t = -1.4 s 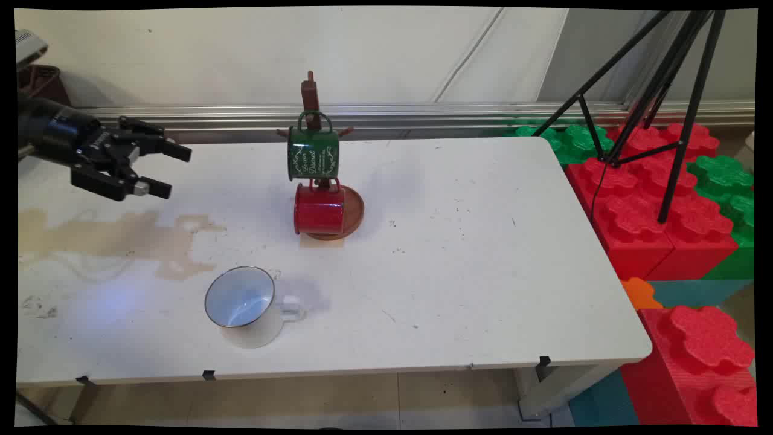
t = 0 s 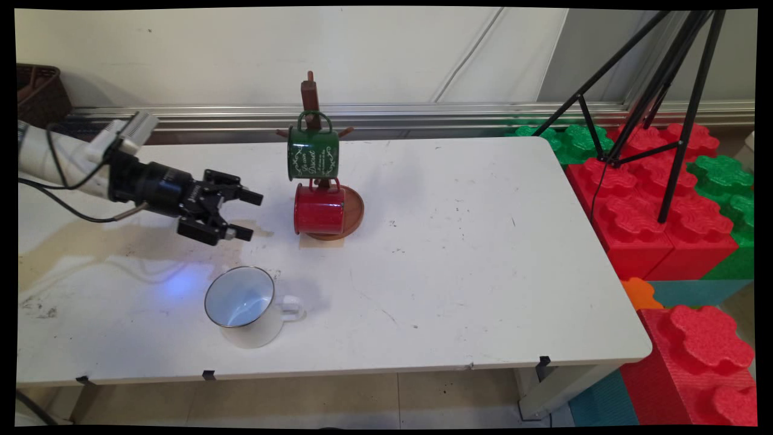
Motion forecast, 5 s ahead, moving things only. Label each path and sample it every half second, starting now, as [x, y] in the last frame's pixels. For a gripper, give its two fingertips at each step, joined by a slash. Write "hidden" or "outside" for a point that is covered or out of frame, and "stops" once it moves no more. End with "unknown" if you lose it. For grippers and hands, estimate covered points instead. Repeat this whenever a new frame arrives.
red mug: [320, 209] [320, 209] [320, 209] [320, 209] [321, 208] [321, 208] [321, 209] [317, 215] [306, 220] [285, 216] [259, 210]
robot gripper: [251, 234]/[262, 199] [277, 237]/[283, 204] [297, 238]/[301, 206] [309, 236]/[311, 209] [316, 231]/[317, 213] [323, 227]/[323, 217] [324, 228]/[324, 220] [319, 236]/[319, 228] [307, 242]/[308, 234] [283, 240]/[284, 231] [255, 236]/[257, 227]

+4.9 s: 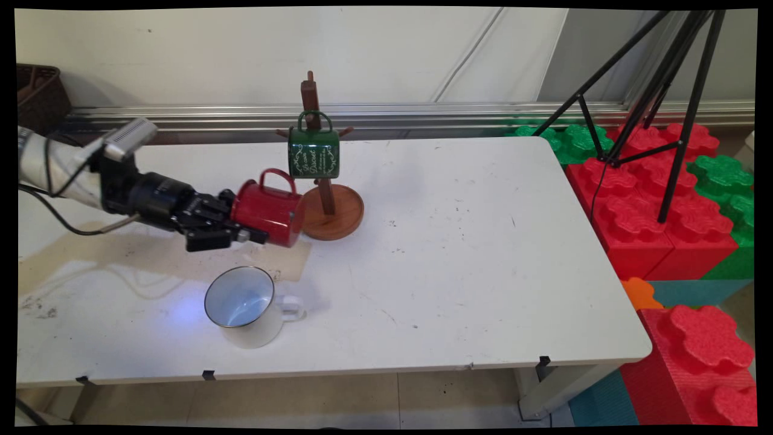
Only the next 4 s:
red mug: [269, 213] [231, 204] [201, 203] [182, 210] [164, 217] [154, 222] [149, 231] [151, 237] [157, 245]
robot gripper: [266, 238]/[267, 228] [227, 232]/[229, 222] [196, 231]/[197, 222] [174, 237]/[177, 229] [154, 243]/[158, 236] [143, 248]/[147, 242] [137, 256]/[141, 250] [133, 260]/[141, 250] [128, 266]/[146, 243]

